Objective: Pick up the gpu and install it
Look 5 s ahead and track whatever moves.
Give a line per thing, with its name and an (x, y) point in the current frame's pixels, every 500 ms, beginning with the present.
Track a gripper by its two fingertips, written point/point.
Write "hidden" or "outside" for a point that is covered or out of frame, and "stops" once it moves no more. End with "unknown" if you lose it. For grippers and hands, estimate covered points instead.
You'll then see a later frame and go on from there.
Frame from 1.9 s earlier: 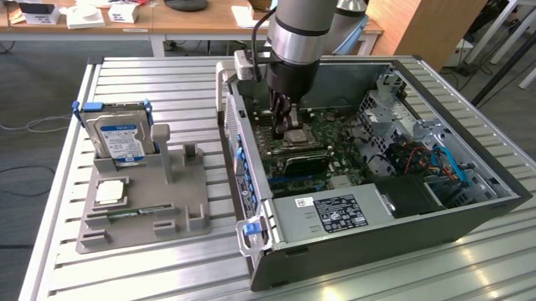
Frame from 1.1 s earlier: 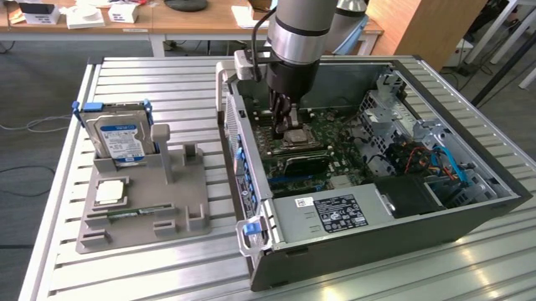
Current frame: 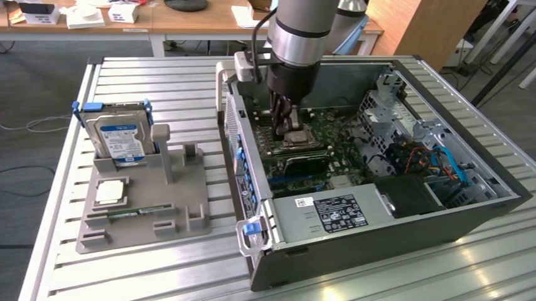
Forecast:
gripper: (277, 139)/(277, 139) (277, 142)/(277, 142) (277, 144)/(277, 145) (278, 146)/(278, 147) (278, 148)/(278, 149) (279, 150)/(279, 151) stops

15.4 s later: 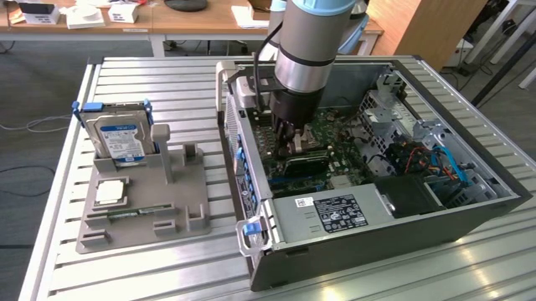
gripper: (279, 158)/(279, 158) (279, 158)/(279, 158) (279, 158)/(279, 158) (279, 158)/(279, 158) (279, 158)/(279, 158) (279, 158)/(279, 158) (278, 160)/(278, 160) (279, 158)/(279, 159) (280, 153)/(280, 153) (281, 147)/(282, 147) (283, 142)/(283, 143)

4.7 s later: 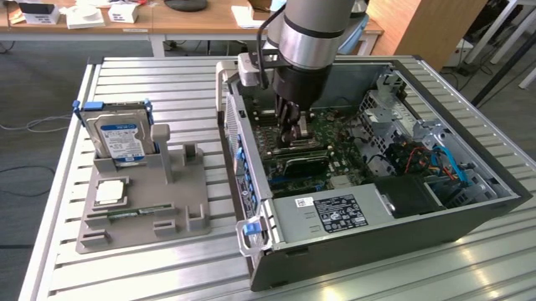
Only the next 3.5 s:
gripper: (282, 145)/(282, 145) (283, 141)/(283, 141) (283, 141)/(283, 141) (285, 141)/(285, 141) (288, 140)/(288, 141) (291, 140)/(291, 140) (295, 140)/(296, 140) (297, 139)/(297, 140)

